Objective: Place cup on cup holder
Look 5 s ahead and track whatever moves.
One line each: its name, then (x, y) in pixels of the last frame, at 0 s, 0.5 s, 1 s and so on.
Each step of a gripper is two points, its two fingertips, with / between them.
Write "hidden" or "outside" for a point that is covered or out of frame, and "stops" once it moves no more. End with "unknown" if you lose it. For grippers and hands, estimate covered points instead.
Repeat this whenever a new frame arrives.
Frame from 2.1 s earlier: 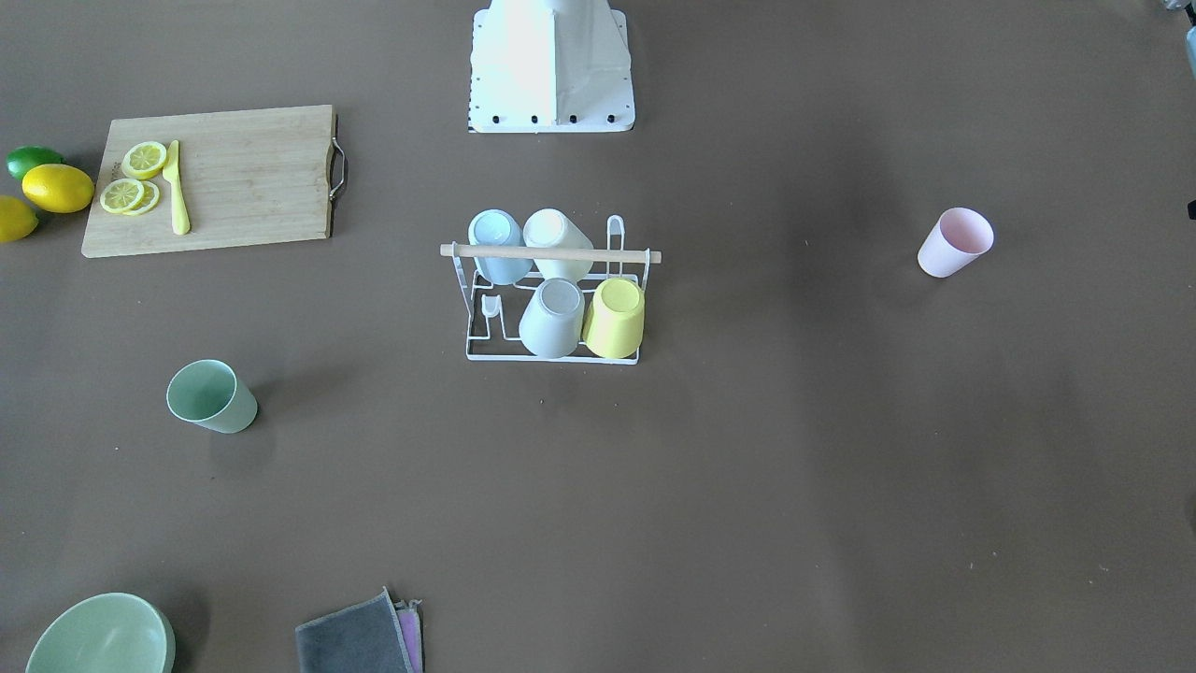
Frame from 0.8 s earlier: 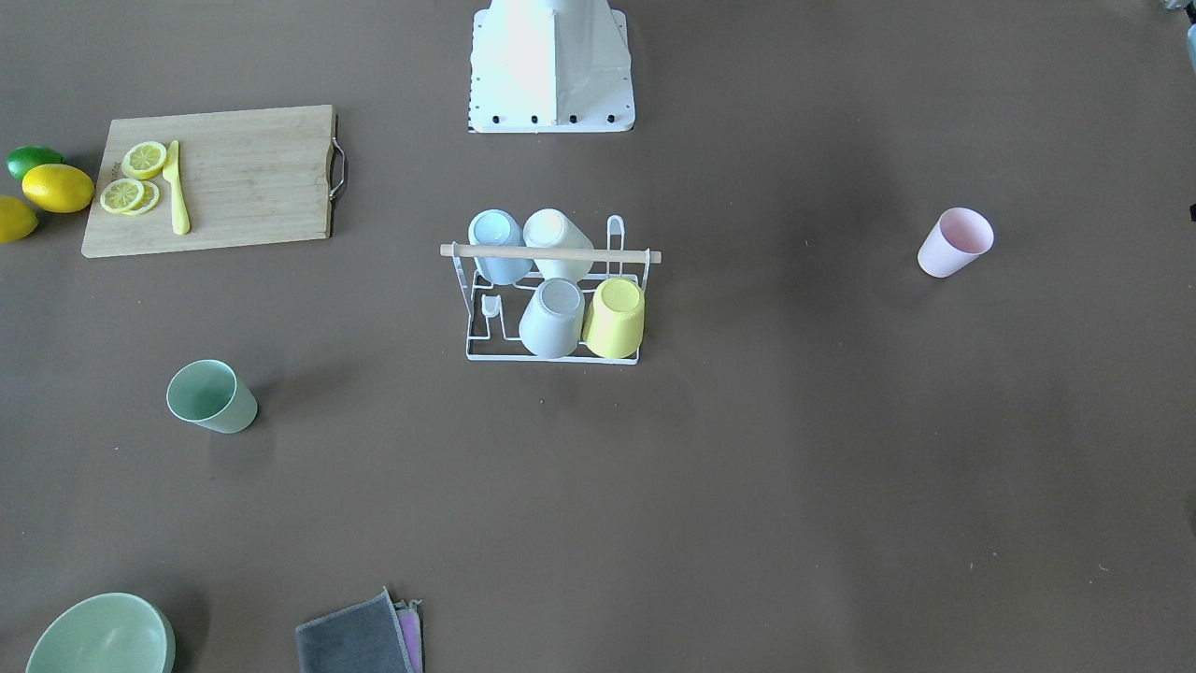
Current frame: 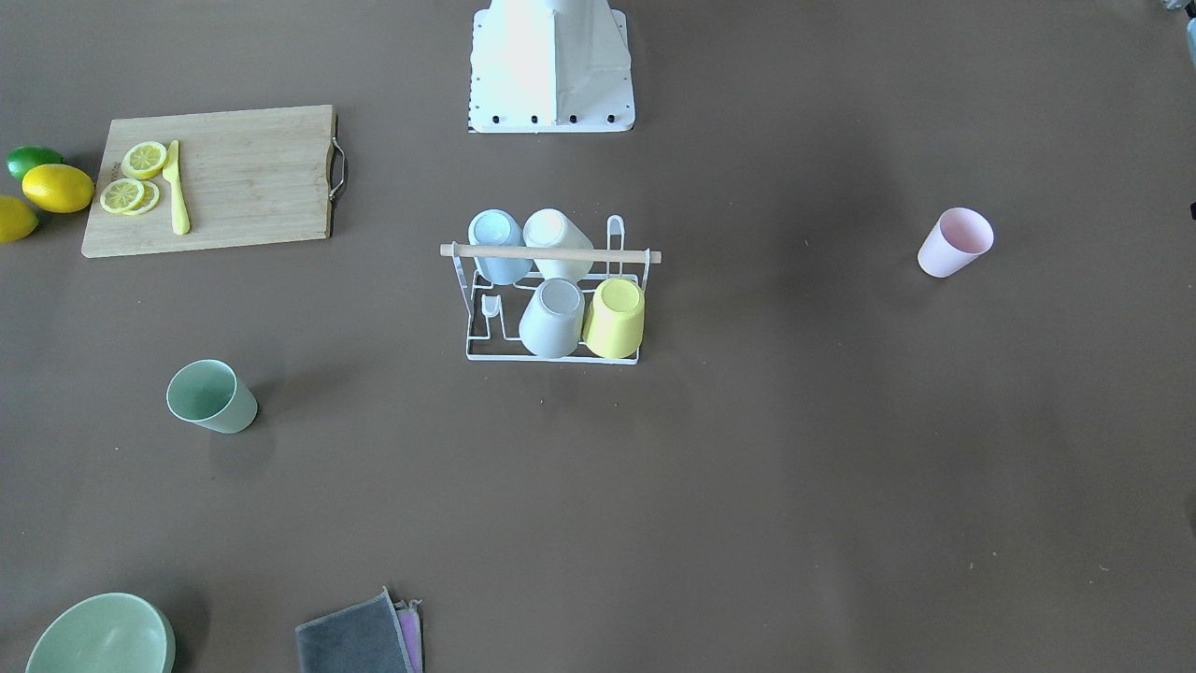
robot's left gripper: outside/(1194, 215) outside outside outside outside/(1180, 265) (1194, 287)/(1110, 273) (1132, 266)/(1049, 252) (1056, 282)/(983, 259) (1016, 293)/(951, 266) (988, 285)/(928, 256) (1001, 280)/(942, 250)
robot's right gripper: outside outside outside outside (66, 238)/outside (146, 288)/(64, 291) (162, 342)/(74, 356) (200, 400)/(111, 427) (239, 439)/(155, 482) (236, 445)/(159, 497) (269, 427)/(201, 477)

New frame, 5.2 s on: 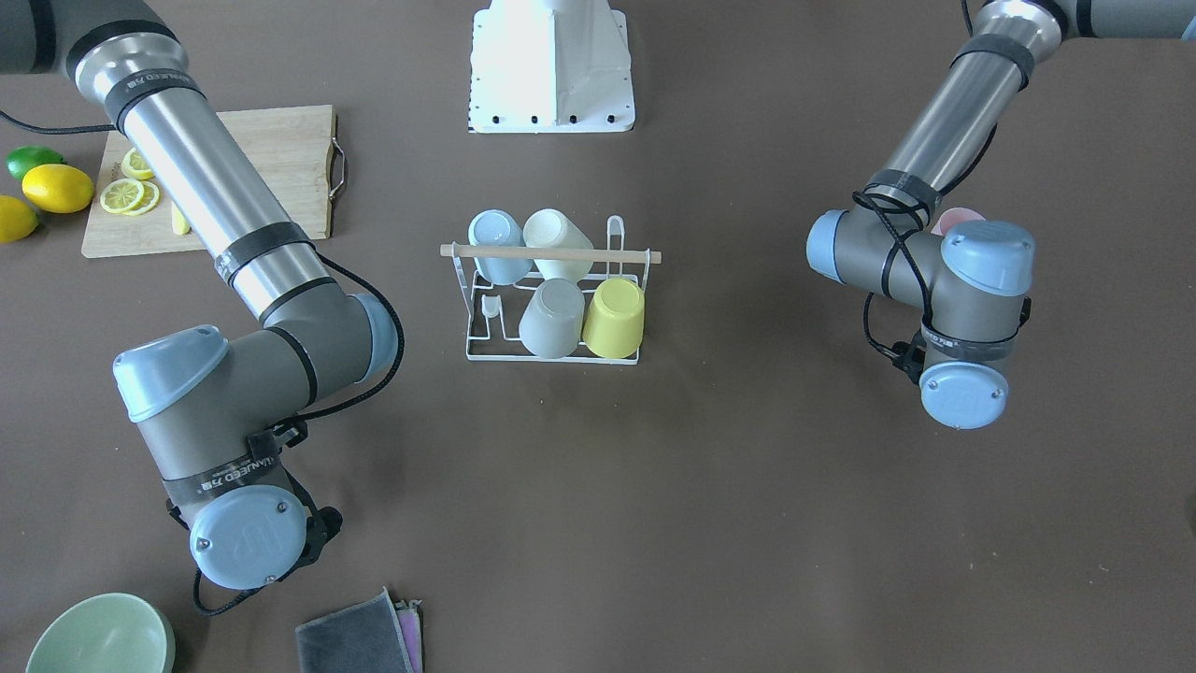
green cup: hidden hidden hidden hidden hidden (210, 398) (202, 402) (199, 415) (197, 431) (207, 446) (245, 444)
pink cup: (955, 243) (956, 242) (958, 241) (960, 241) (963, 240) (967, 241) (973, 247) (928, 262) (861, 282) (809, 270) (767, 226)
robot's left gripper: (998, 278)/(939, 248) (991, 273)/(934, 246) (990, 262)/(935, 238) (990, 254)/(935, 231) (992, 251)/(938, 229) (987, 246)/(943, 228) (1006, 255)/(961, 239) (939, 293)/(896, 272) (882, 315)/(842, 285) (829, 284)/(794, 248) (801, 232)/(768, 191)
robot's right gripper: (270, 426)/(204, 476) (268, 419)/(207, 470) (264, 403)/(204, 453) (255, 386)/(195, 435) (253, 378)/(195, 427) (246, 375)/(190, 424) (232, 383)/(189, 421) (226, 396)/(175, 438) (219, 404)/(159, 448) (245, 429)/(180, 473) (301, 435)/(235, 478)

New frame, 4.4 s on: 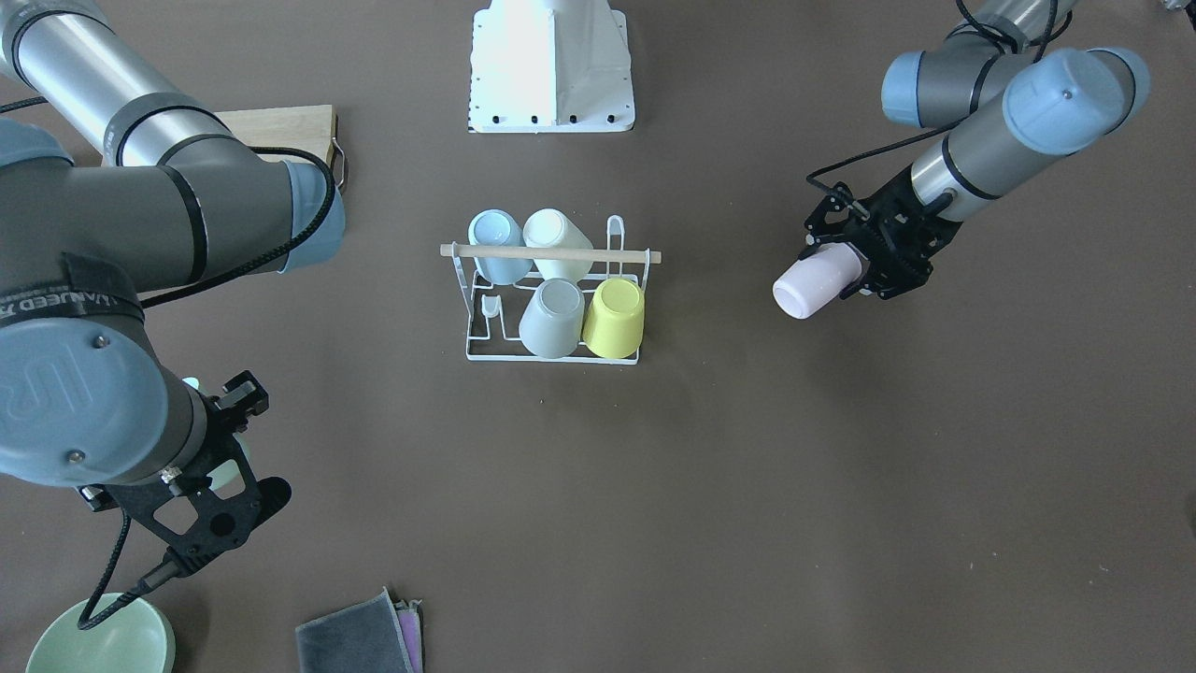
green cup: (198, 447) (236, 445) (274, 442) (331, 419) (404, 376) (477, 334) (494, 321) (496, 315) stops
pink cup: (819, 280) (777, 236) (735, 192) (699, 168) (669, 162) (638, 155) (628, 170) (624, 190) (621, 210) (621, 215) (622, 221)
robot's left gripper: (840, 292)/(804, 257) (810, 243)/(778, 203) (754, 203)/(718, 165) (727, 179)/(684, 146) (694, 157)/(646, 127) (665, 162)/(618, 134) (654, 185)/(607, 157) (652, 210)/(605, 183) (649, 219)/(602, 193) stops
robot's right gripper: (236, 425)/(171, 469) (287, 430)/(221, 473) (335, 440)/(270, 489) (361, 404)/(296, 464) (446, 335)/(401, 398) (520, 313)/(485, 367) (539, 305)/(507, 356) (541, 294)/(513, 344) (532, 295)/(504, 344) (530, 289)/(495, 349) (521, 292)/(479, 361)

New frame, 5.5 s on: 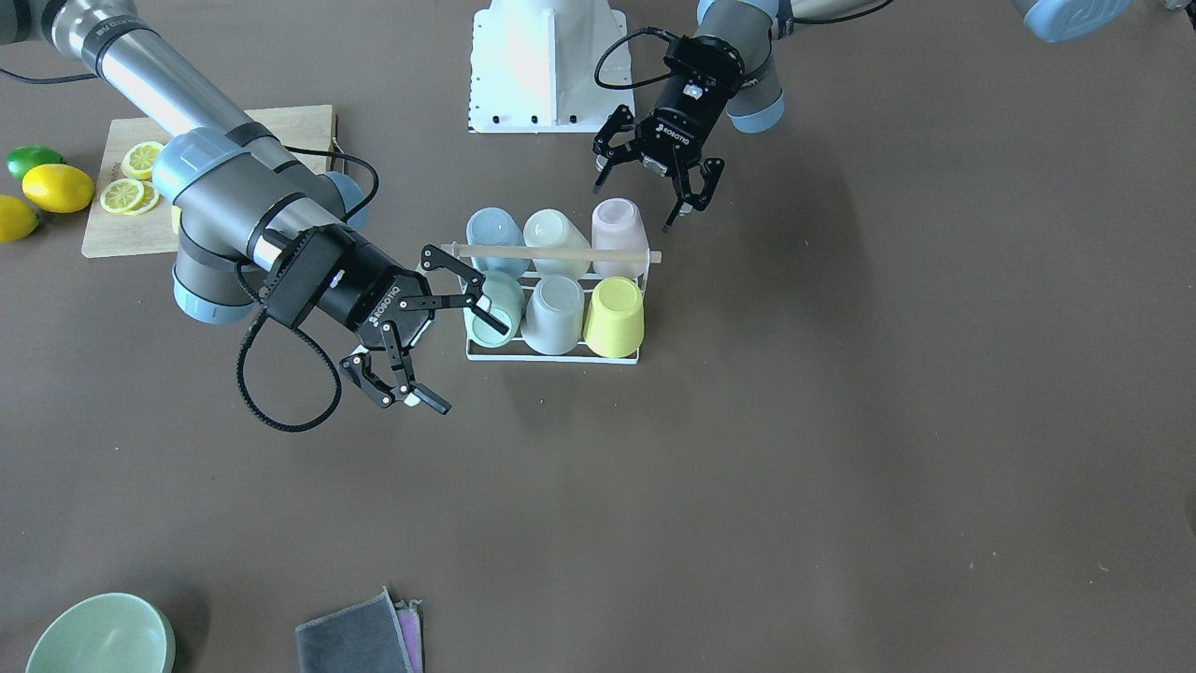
robot's left gripper: (662, 229)/(598, 193) (678, 235)/(610, 199) (728, 254)/(657, 216) (853, 328)/(778, 298) (1051, 329)/(973, 316) outside/(1143, 276) outside outside/(1187, 220) outside/(1159, 201) outside/(1151, 188) outside/(1159, 179)
robot's right gripper: (508, 340)/(454, 412) (460, 409)/(386, 475) (351, 418)/(262, 462) (259, 408)/(162, 426) (126, 374)/(21, 389) outside outside outside outside outside outside

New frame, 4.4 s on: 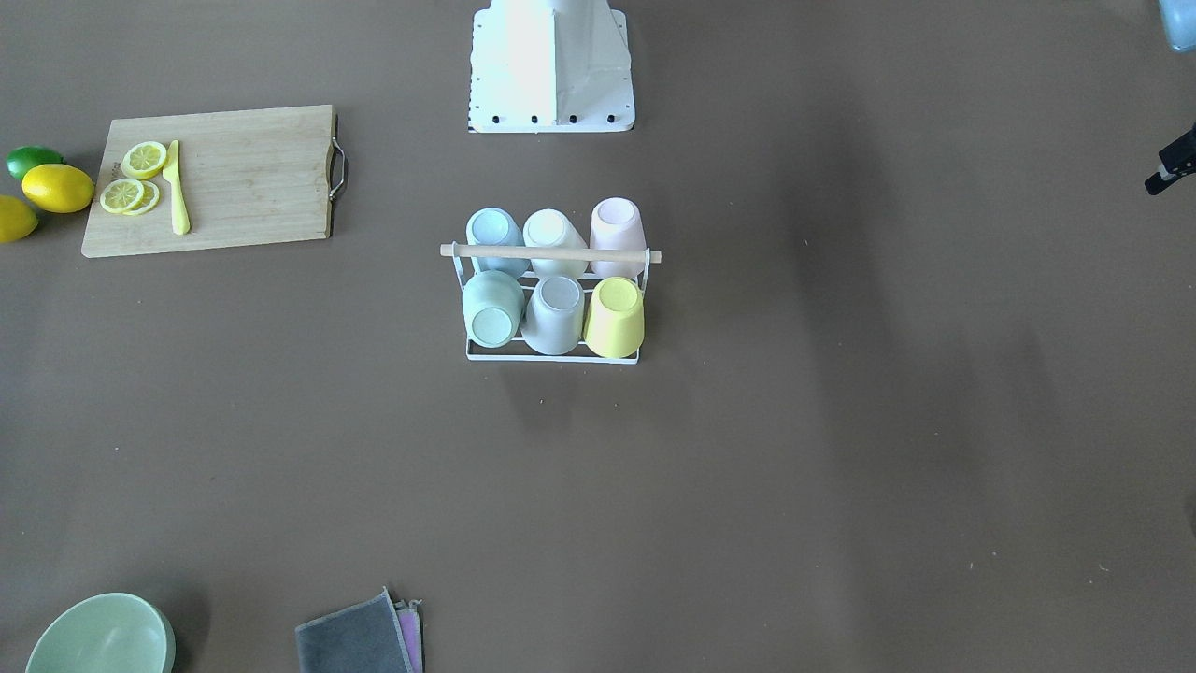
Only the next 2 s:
robot's left gripper: outside/(1151, 191) outside/(1155, 178) outside/(1172, 180) outside/(1182, 176) outside/(1184, 177)

